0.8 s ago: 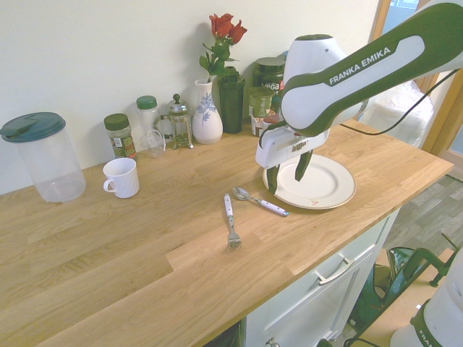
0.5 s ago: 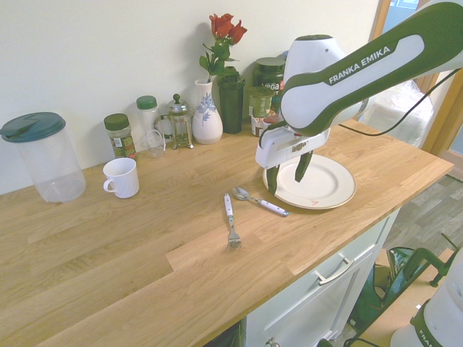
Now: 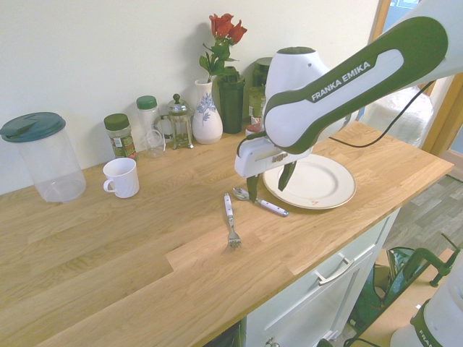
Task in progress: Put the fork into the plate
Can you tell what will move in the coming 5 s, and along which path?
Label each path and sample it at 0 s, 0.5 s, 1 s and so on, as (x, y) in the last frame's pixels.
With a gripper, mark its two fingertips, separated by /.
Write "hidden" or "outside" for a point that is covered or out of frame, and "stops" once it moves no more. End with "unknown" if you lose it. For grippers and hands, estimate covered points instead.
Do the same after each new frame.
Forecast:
fork with white handle: (231, 220) (231, 220) (231, 220) (231, 220) (232, 220) (239, 212) (251, 189) (283, 179) (313, 190) stops
robot gripper: (253, 202)/(281, 190) (222, 215)/(254, 205) (212, 220)/(243, 211) (217, 217)/(239, 211) (224, 214)/(236, 211) (231, 206)/(237, 203) (243, 183)/(249, 181) (274, 172)/(281, 170) (304, 185)/(310, 183) (305, 189)/(311, 186) (304, 188)/(313, 186)

